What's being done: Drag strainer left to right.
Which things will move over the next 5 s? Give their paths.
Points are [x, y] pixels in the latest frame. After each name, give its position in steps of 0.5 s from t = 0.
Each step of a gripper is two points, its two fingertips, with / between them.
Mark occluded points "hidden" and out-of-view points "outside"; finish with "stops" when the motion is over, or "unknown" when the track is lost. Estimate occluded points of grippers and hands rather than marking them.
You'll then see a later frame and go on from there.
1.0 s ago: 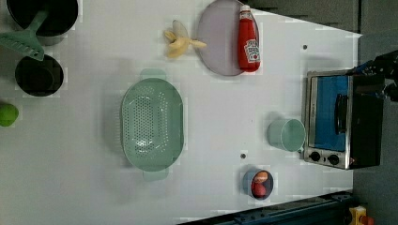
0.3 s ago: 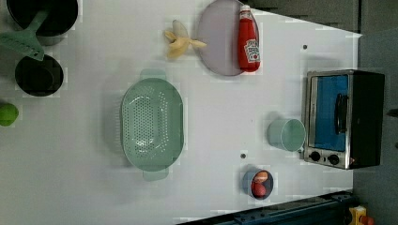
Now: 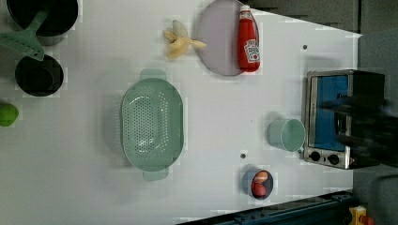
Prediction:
green oval strainer: [153, 125] [153, 125] [153, 125] [158, 126] [163, 125] [168, 120] [169, 117] [195, 112] [220, 110] [243, 113] [249, 114]
black robot gripper: [318, 106]/[336, 138] [202, 135]/[224, 166] [172, 122]/[185, 156] [167, 120]/[175, 151] [164, 116]/[169, 145] [168, 110]/[173, 140] [175, 107]/[179, 138] [201, 104]/[202, 132] [223, 102]/[224, 129] [242, 104]/[244, 130] [250, 104]/[254, 129]

